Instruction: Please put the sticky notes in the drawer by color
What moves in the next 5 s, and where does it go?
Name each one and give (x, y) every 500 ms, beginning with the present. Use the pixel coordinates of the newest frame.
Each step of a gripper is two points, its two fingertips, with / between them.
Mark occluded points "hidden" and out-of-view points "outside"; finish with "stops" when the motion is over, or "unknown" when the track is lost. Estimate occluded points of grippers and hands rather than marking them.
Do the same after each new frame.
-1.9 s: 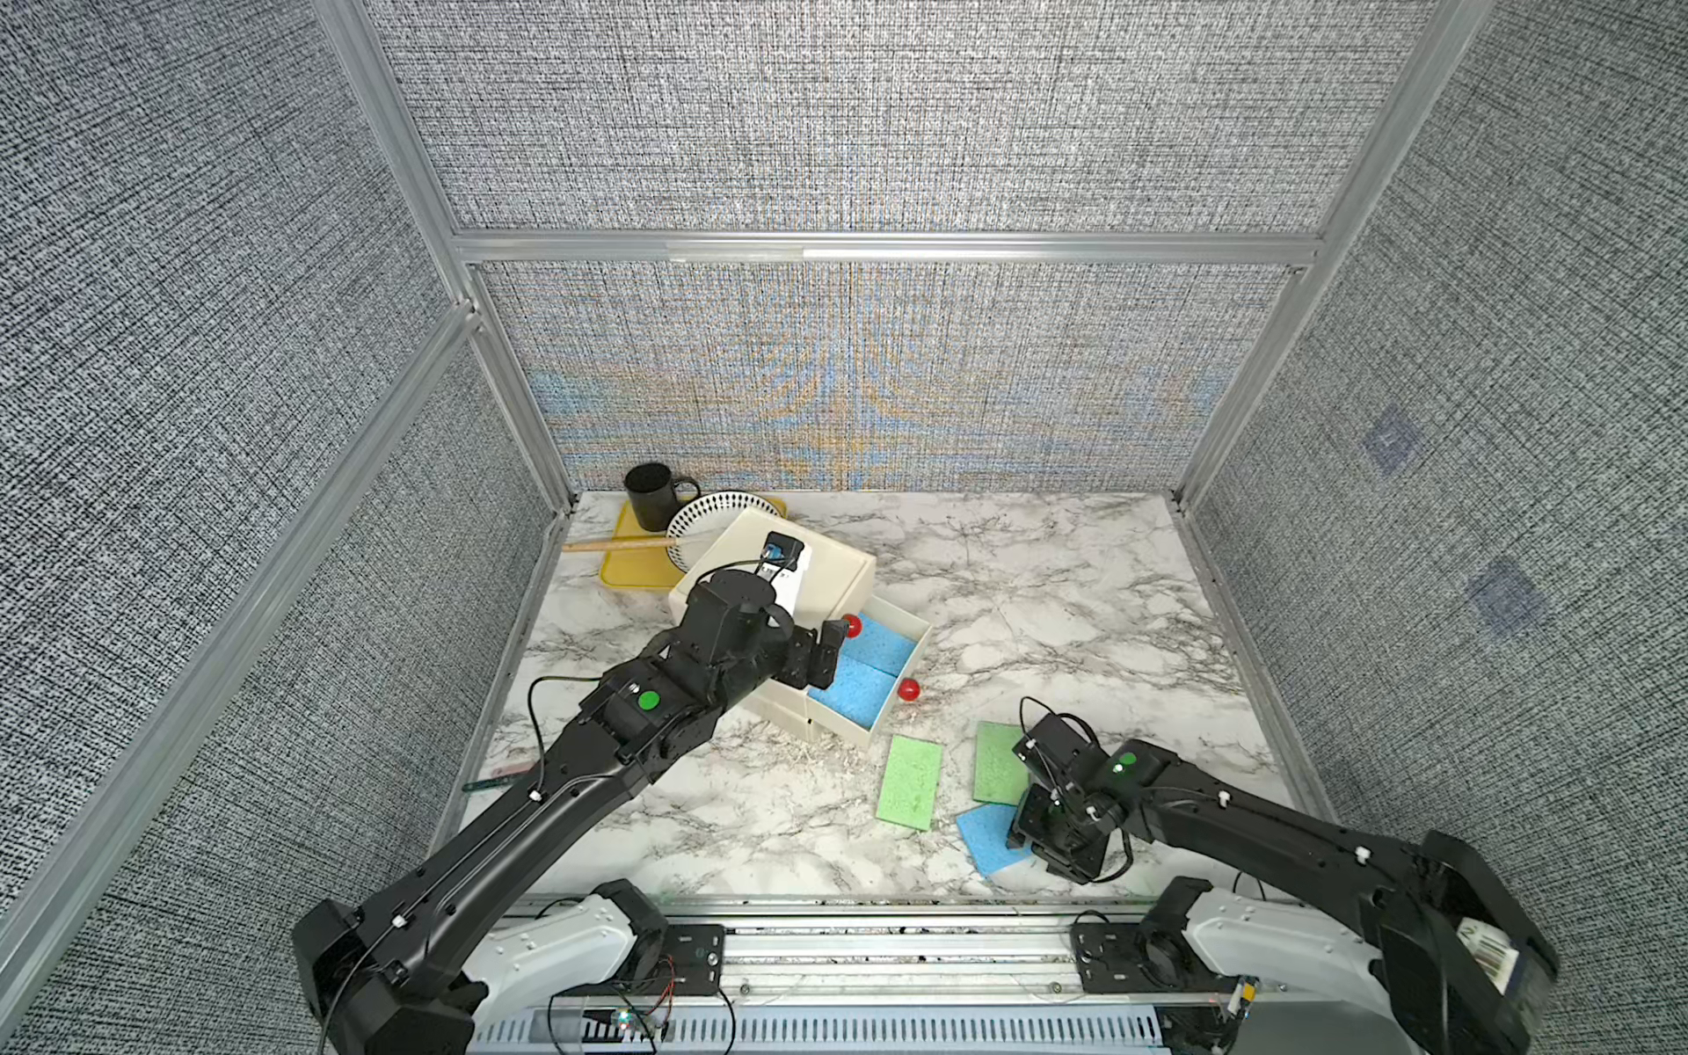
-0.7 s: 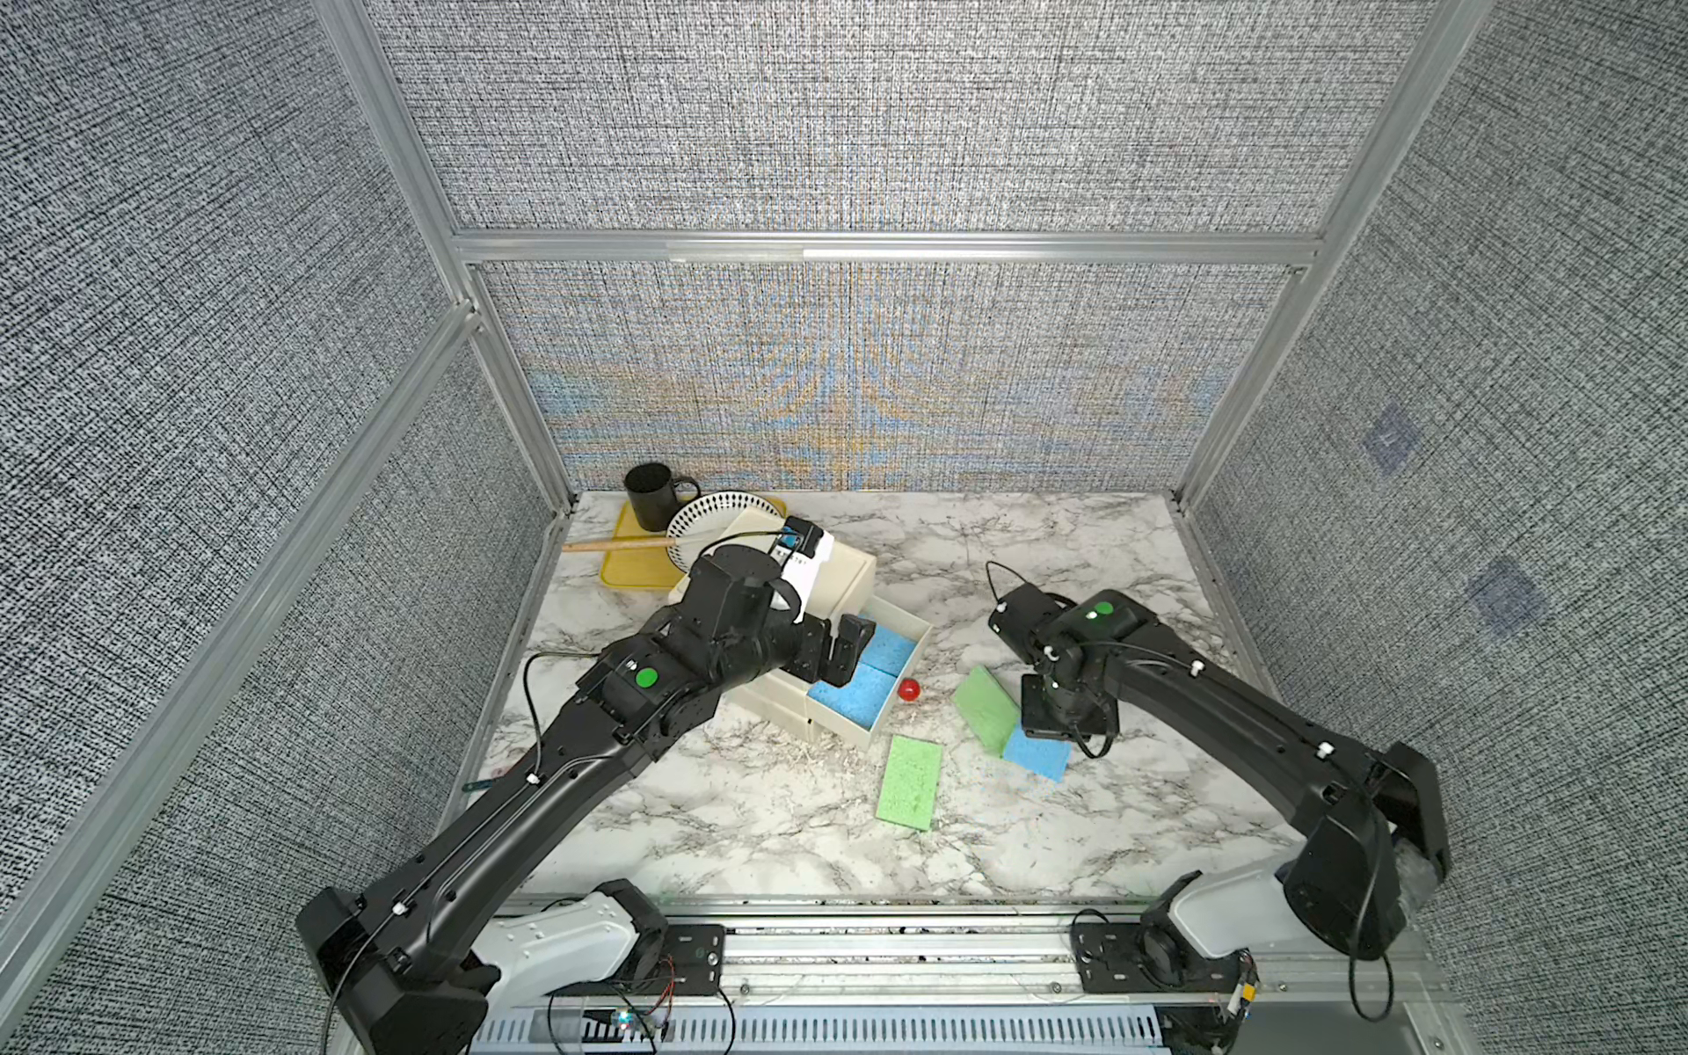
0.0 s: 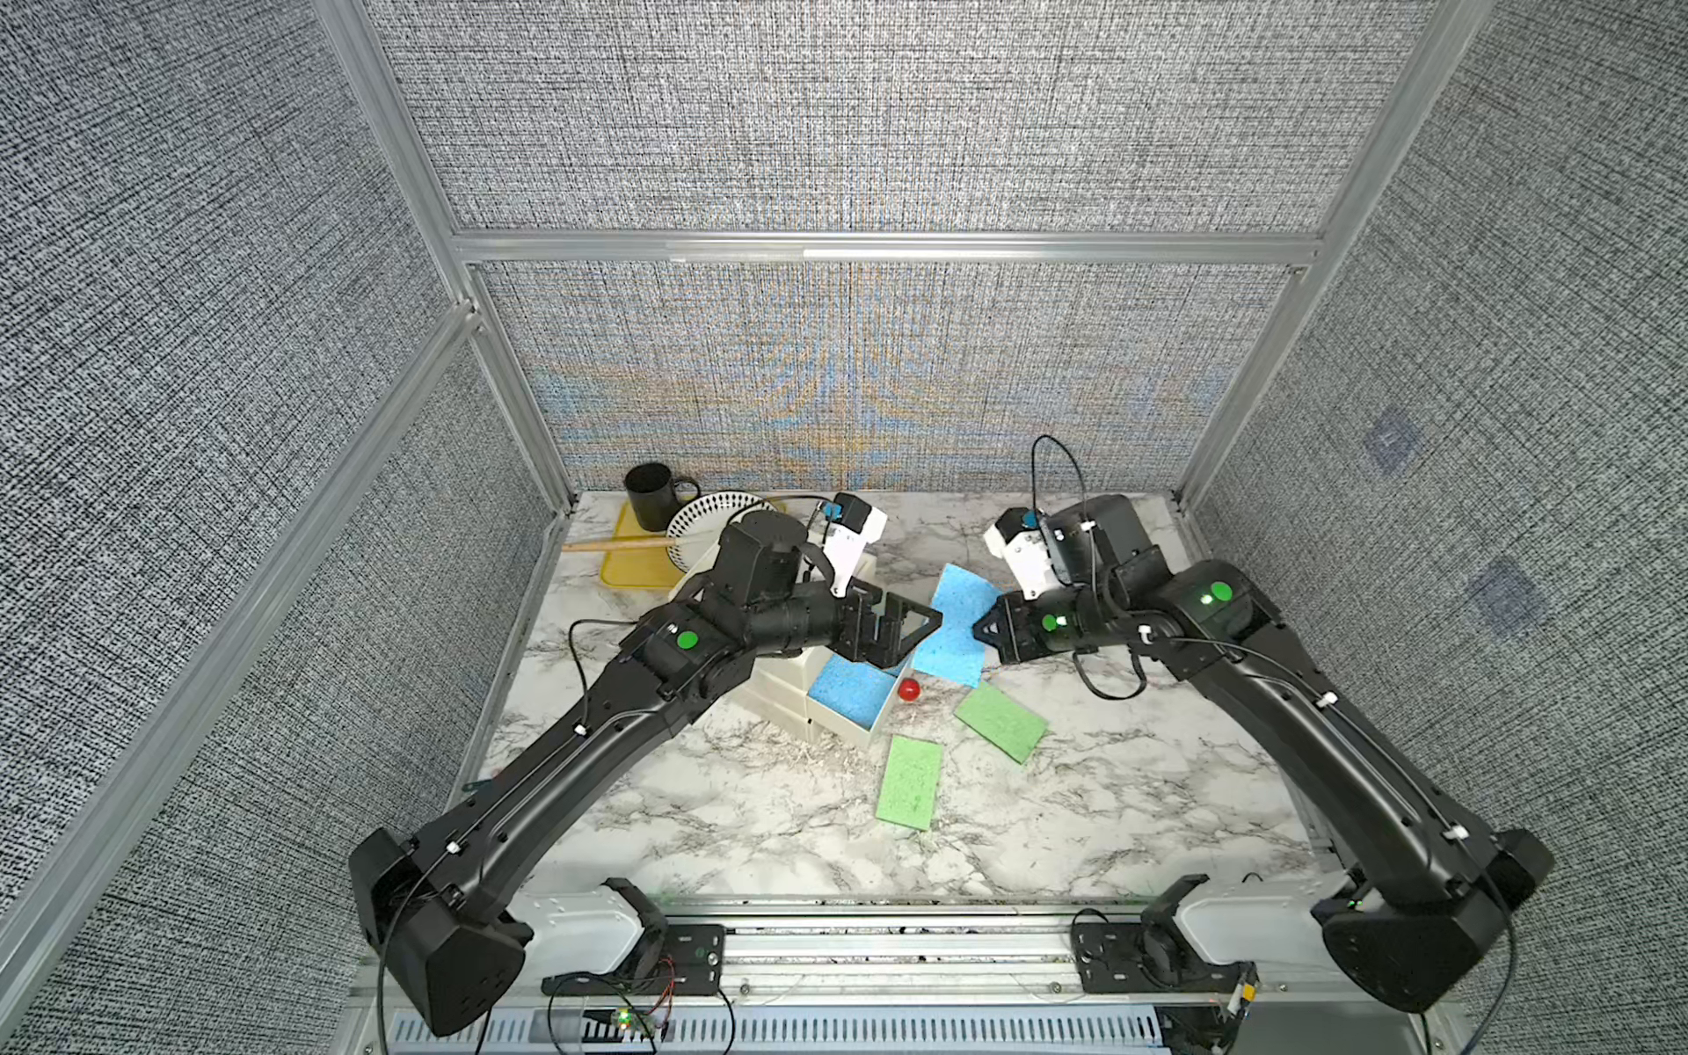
blue sticky note pad: (957, 625) (922, 630) (855, 594) (814, 570) (806, 563) (848, 577) (922, 602) (898, 632) (861, 670) (854, 680) (854, 682)
robot's left gripper: (883, 594)/(939, 620) (931, 604)/(935, 605) (854, 581)/(857, 580) (794, 547)/(796, 545) (791, 539)/(792, 537) (769, 539)/(804, 507) (718, 574)/(796, 565) (727, 582)/(807, 583) stops
robot's right gripper: (975, 631)/(977, 631) (938, 633)/(941, 631) (991, 548)/(1030, 553) (893, 550)/(909, 564) (829, 561)/(846, 576) (856, 561)/(858, 562) (964, 602)/(966, 603) (917, 632)/(918, 632) (869, 657)/(870, 657) (857, 652)/(884, 658) (897, 646)/(917, 648)

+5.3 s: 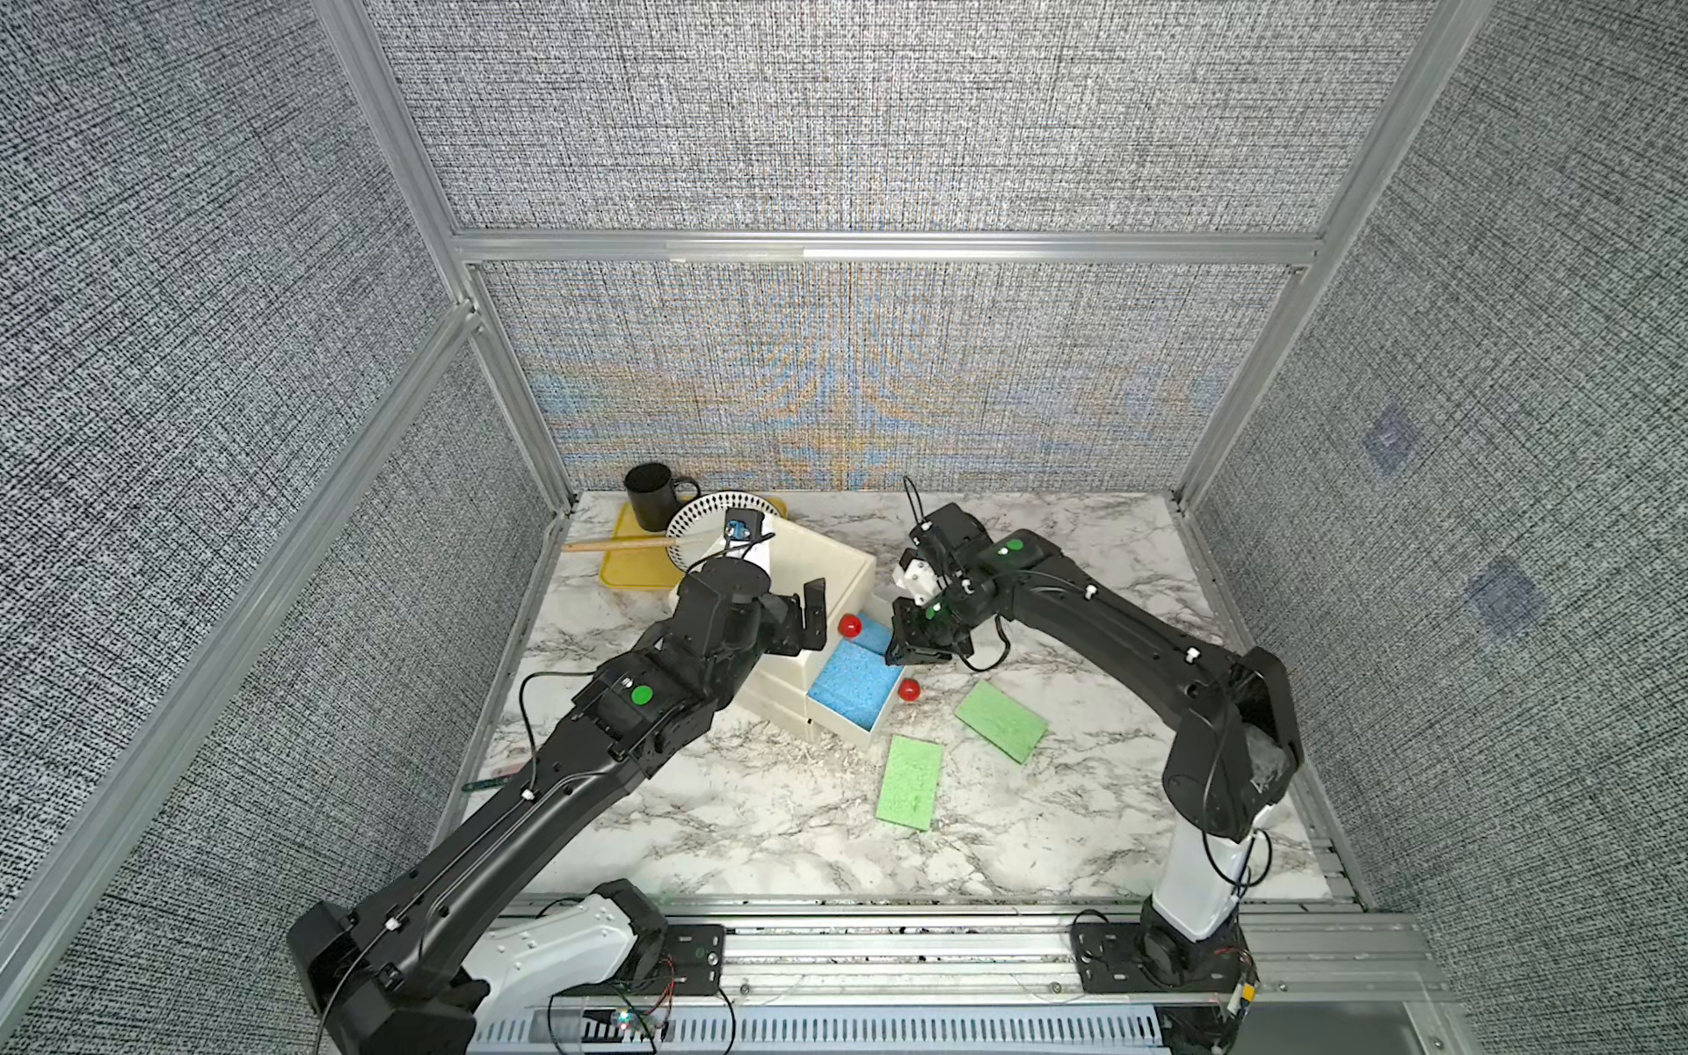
cream drawer with red knob: (860, 670) (860, 670) (860, 670) (821, 650) (792, 640) stops
cream drawer with red knob: (794, 665) (794, 665) (794, 665) (794, 665) (791, 666) (789, 667) (789, 667) (789, 667) (800, 673) (827, 686) (854, 699)
robot's right gripper: (887, 659)/(896, 660) (914, 630)/(922, 632) (950, 668)/(958, 672) (866, 649)/(872, 652) (845, 650)/(850, 654) (853, 688)/(871, 699) (841, 691)/(856, 703) (835, 686)/(844, 696) (846, 692)/(852, 698) (879, 720)/(888, 725) (924, 722)/(951, 729)

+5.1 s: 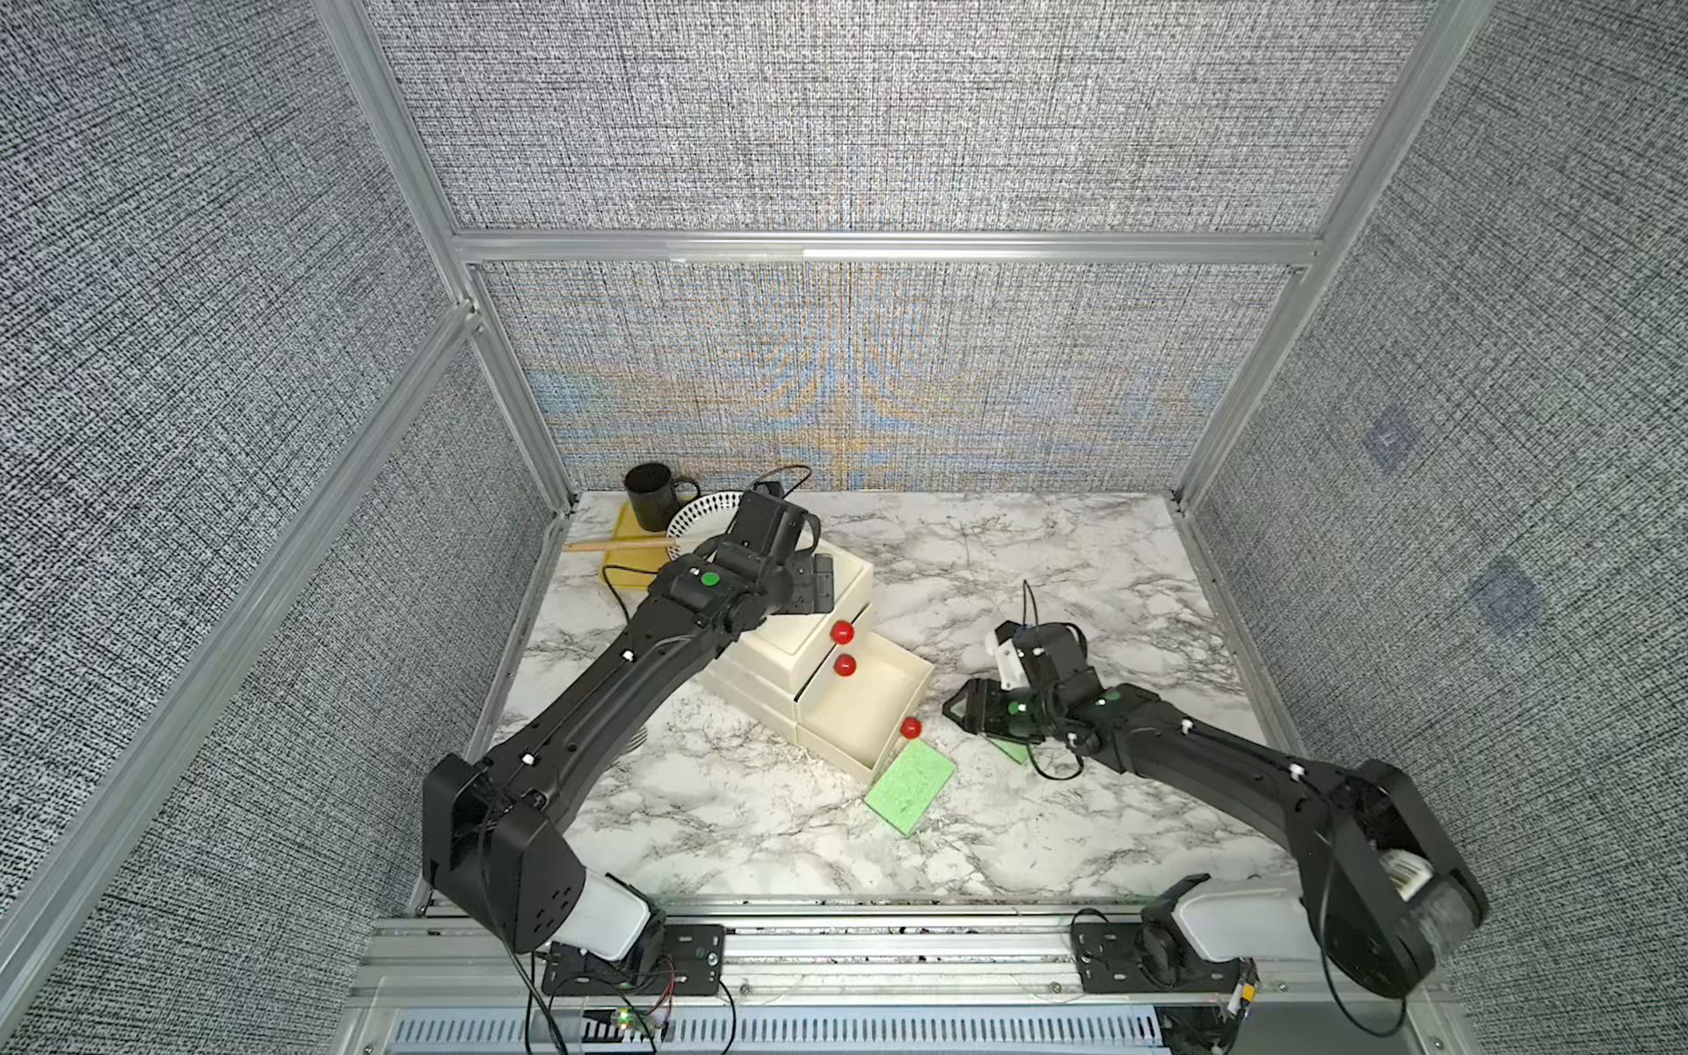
green sticky note pad: (1002, 720) (1002, 720) (1002, 720) (1007, 684) (1010, 627) (994, 595) (984, 591) (976, 589) (972, 580) (979, 565) (992, 558)
robot's left gripper: (759, 581)/(827, 581) (765, 587)/(836, 589) (765, 584)/(837, 591) (811, 590)/(882, 613) (873, 601)/(942, 610) (930, 584)/(991, 578) (917, 593)/(976, 591) (970, 581)/(990, 579) (965, 570)/(969, 569) (976, 550)/(979, 548) (979, 550)/(993, 538)
robot's right gripper: (944, 709)/(974, 716) (1041, 739)/(1075, 757) (1028, 718)/(1055, 735) (1038, 726)/(1039, 727) (1042, 636)/(1044, 638) (1006, 618)/(1009, 619) (1016, 610)/(1019, 612) (993, 607)/(995, 608) (1028, 592)/(1064, 610) (1009, 576)/(1017, 585) (1009, 572)/(1009, 572)

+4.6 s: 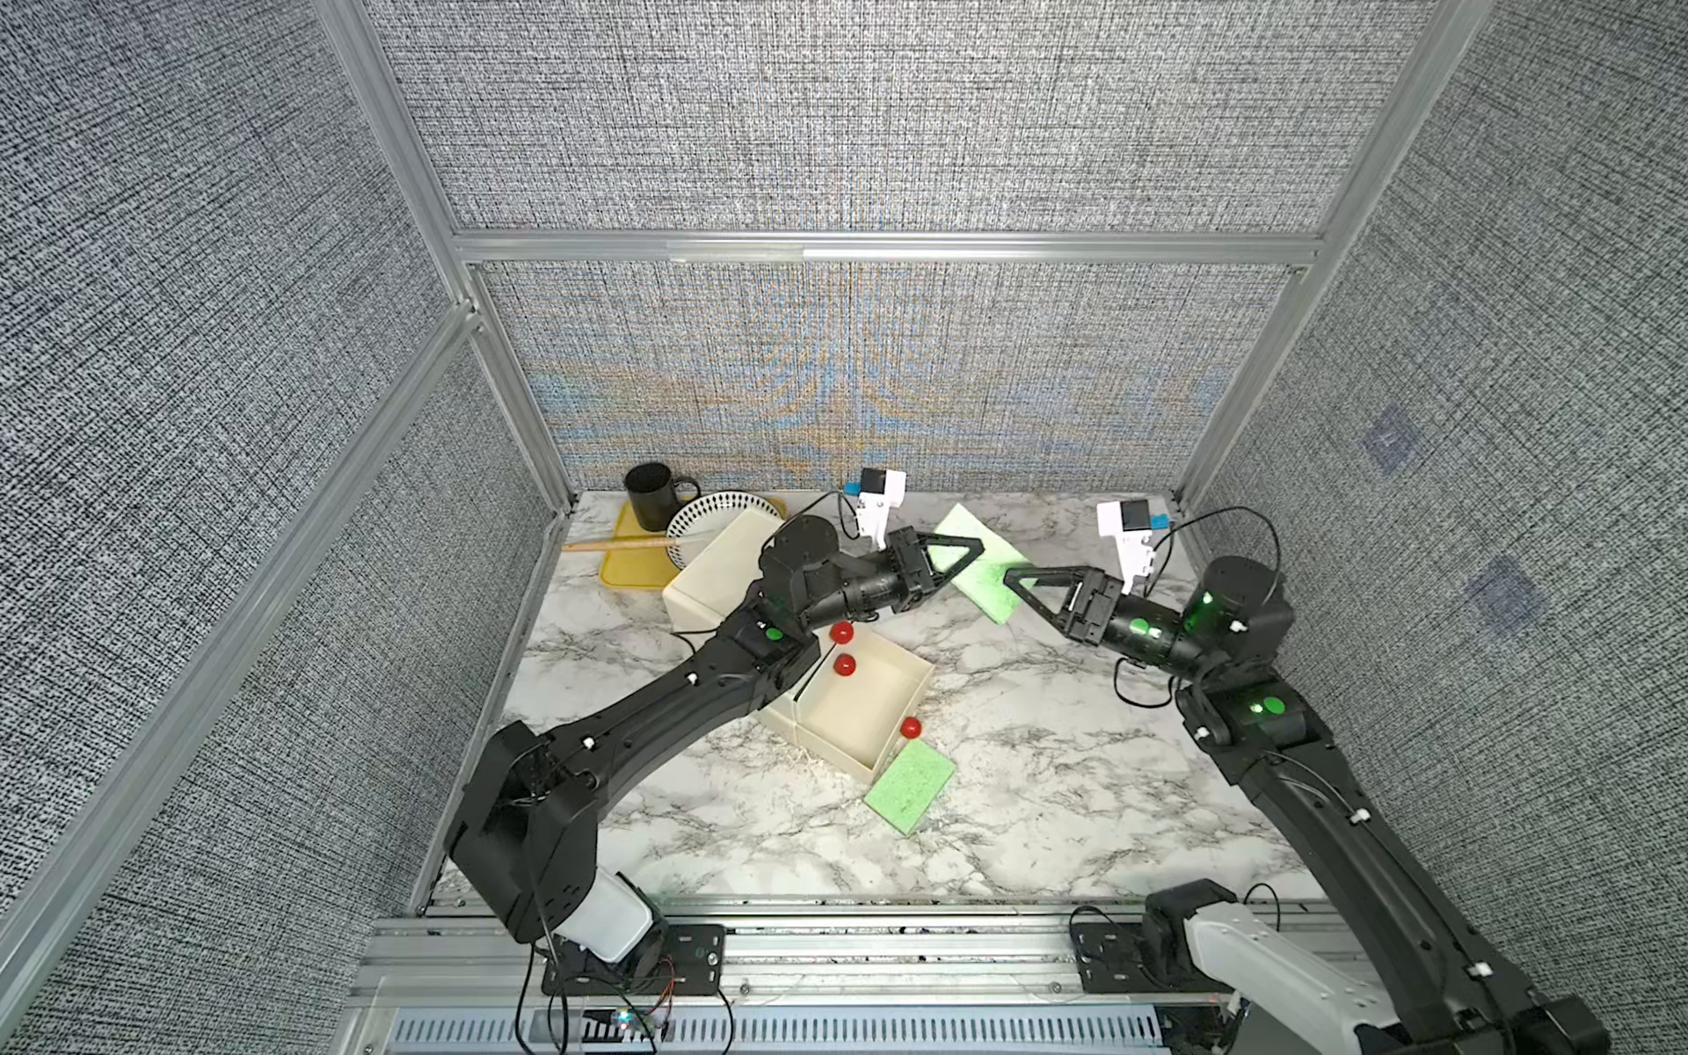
green sticky note pad: (981, 562) (994, 557) (960, 639) (910, 680) (882, 674) stops
robot's left gripper: (979, 548)/(981, 546) (968, 548)/(999, 533) (811, 562)/(877, 571) (790, 576)/(856, 588) (783, 581)/(851, 593) (776, 584)/(846, 598) stops
robot's right gripper: (1007, 574)/(1013, 582) (1016, 569)/(1017, 570) (1020, 642)/(1022, 644) (935, 681)/(938, 682) (902, 674)/(905, 676) (893, 667)/(896, 669) (887, 653)/(914, 662) (938, 674)/(974, 682) (941, 773)/(974, 786) (923, 779)/(951, 788) (956, 770)/(958, 770)

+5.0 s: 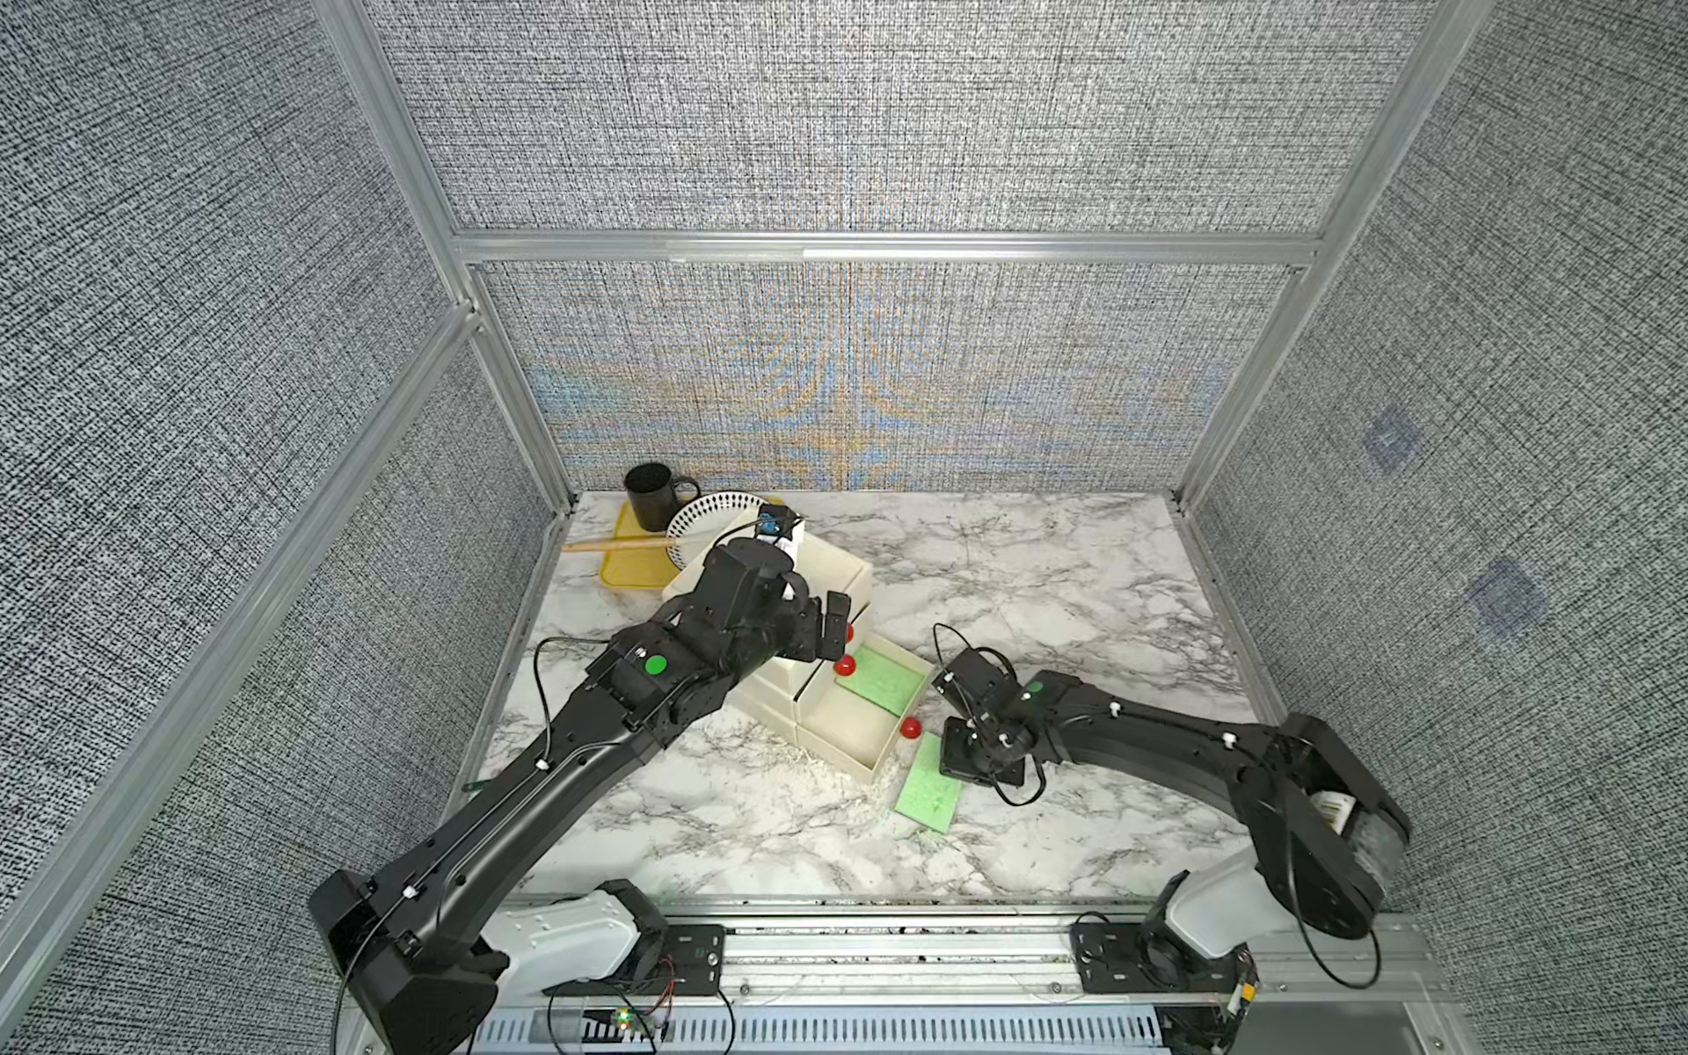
green sticky note pad: (934, 783) (924, 712) (916, 678) (905, 651) (892, 612) (887, 597) (884, 588) (948, 623) (896, 686) (856, 708) (850, 721)
robot's left gripper: (772, 590)/(848, 604) (850, 610)/(915, 633) (911, 631)/(926, 637) (921, 626)/(925, 627) (875, 576)/(880, 575) (853, 565)/(856, 563) (851, 562)/(859, 556) (756, 569)/(824, 554) (741, 579)/(814, 570) stops
robot's right gripper: (956, 770)/(958, 770) (952, 667)/(953, 668) (929, 652)/(931, 652) (941, 633)/(979, 632) (981, 607)/(1013, 619) (915, 605)/(931, 620) (911, 606)/(911, 606) (1002, 617)/(1004, 619) (921, 692)/(923, 693) (877, 700)/(880, 701) (867, 713)/(889, 715)

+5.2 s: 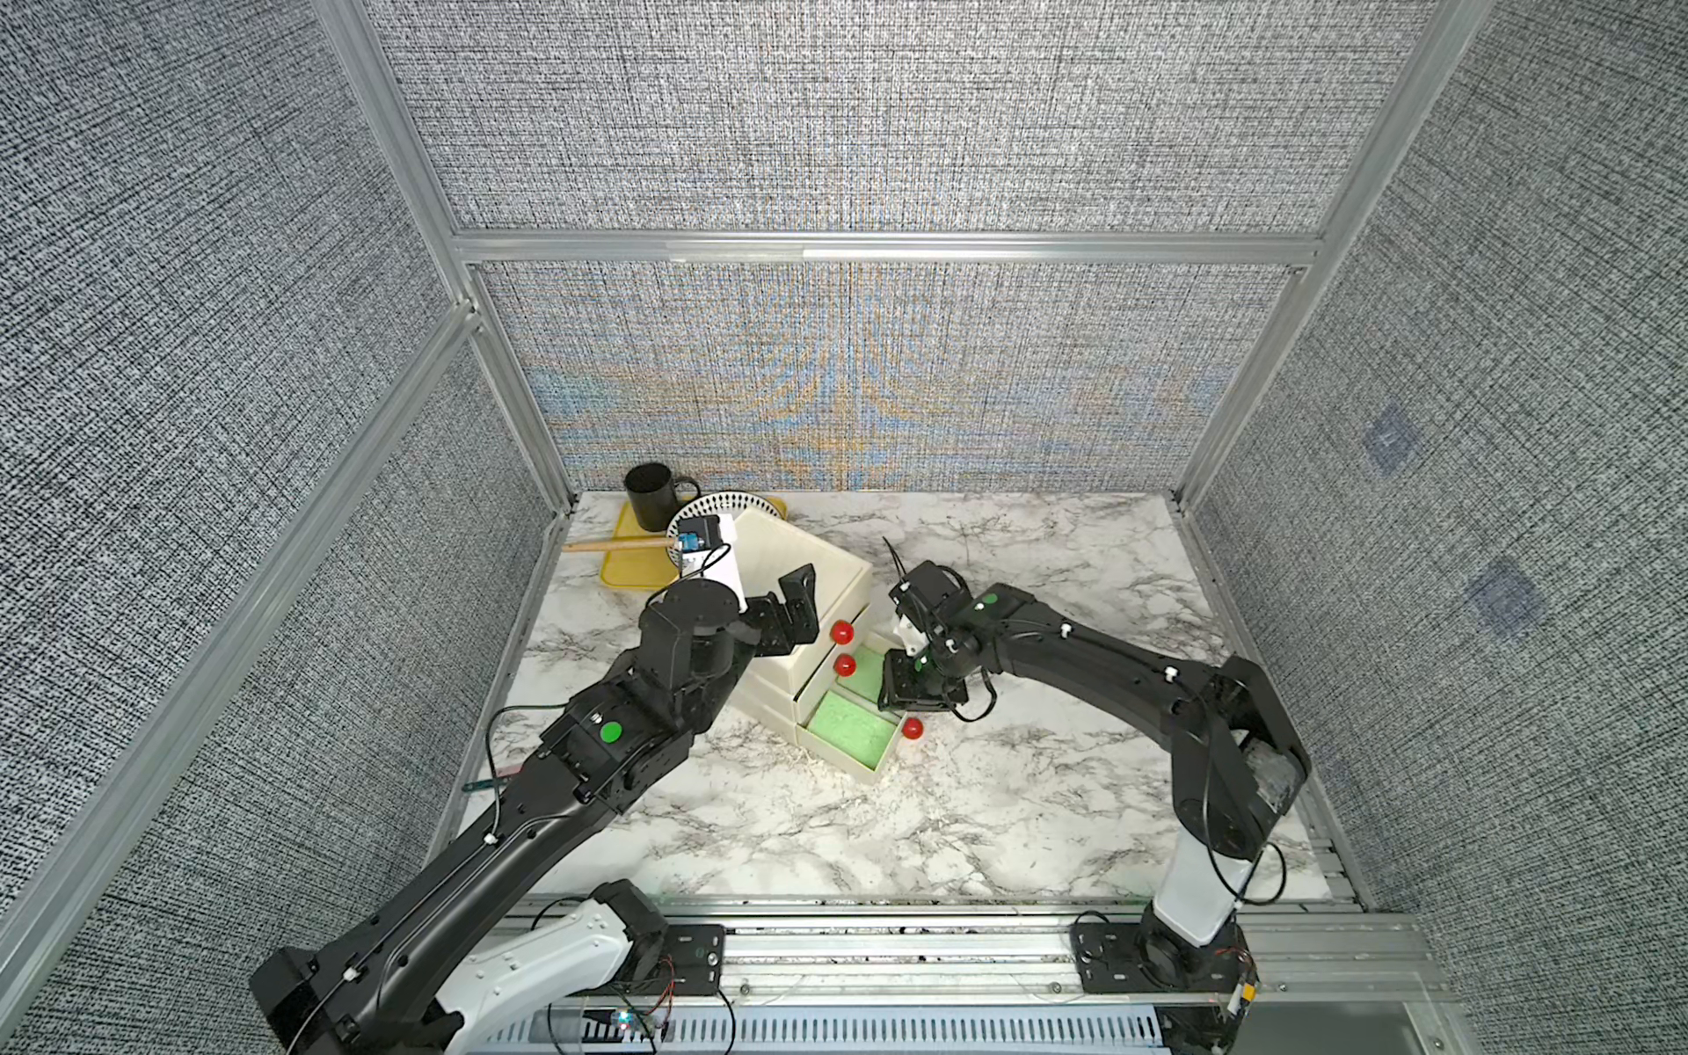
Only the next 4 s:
cream drawer with red knob: (860, 702) (860, 702) (842, 693) (813, 680) (788, 669) stops
robot's left gripper: (737, 577)/(812, 570) (728, 563)/(804, 559) (732, 572)/(799, 568) (740, 581)/(802, 574) (744, 580)/(805, 571) (632, 611)/(709, 595) (565, 654)/(636, 625) (570, 670)/(636, 643) (613, 646)/(675, 635)
robot's right gripper: (881, 703)/(907, 705) (953, 721)/(966, 724) (916, 712)/(917, 713) (852, 682)/(852, 682) (841, 676)/(842, 677) (942, 629)/(962, 631) (1089, 632)/(1161, 638) (1084, 643)/(1149, 646) (1078, 631)/(1142, 632)

